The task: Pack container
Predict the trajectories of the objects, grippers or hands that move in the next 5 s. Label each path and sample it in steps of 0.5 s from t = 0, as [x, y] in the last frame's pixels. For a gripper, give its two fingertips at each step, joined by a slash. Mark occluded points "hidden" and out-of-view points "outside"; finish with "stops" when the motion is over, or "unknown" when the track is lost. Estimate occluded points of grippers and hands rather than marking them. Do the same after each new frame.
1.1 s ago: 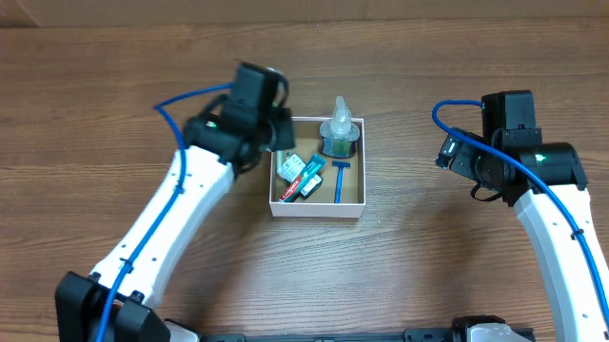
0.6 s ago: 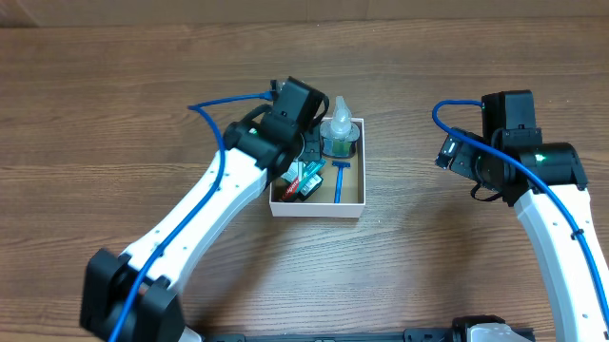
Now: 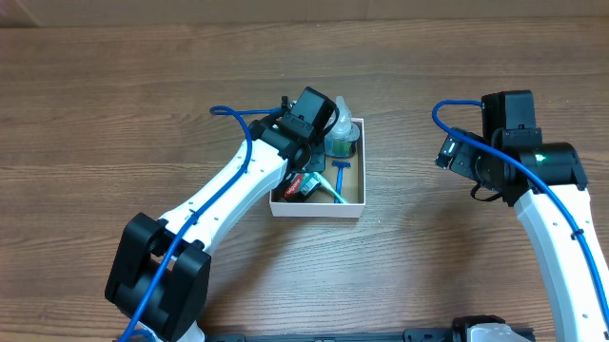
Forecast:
robot's left gripper: [303, 147]/[308, 146] [273, 138]/[293, 135] [163, 133]/[213, 110] stops
robot's right gripper: [449, 151]/[498, 171] [449, 151]/[498, 171] [449, 151]/[498, 171] [449, 151]/[498, 171] [484, 174]/[540, 190] [503, 201]/[552, 204] [435, 192]/[488, 182] [417, 214]/[463, 206] [420, 209]/[467, 203] [427, 204]/[472, 204] [427, 204]/[472, 204]

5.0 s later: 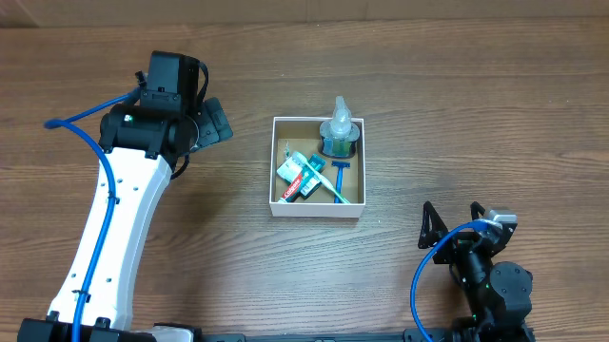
robot's left gripper: [164, 133]/[213, 110] [161, 132]/[211, 109] [32, 249]/[91, 231] outside outside/[131, 327] [125, 196]/[176, 198] [166, 191]/[212, 192] [148, 201]/[196, 191] [152, 198]/[204, 194] stops

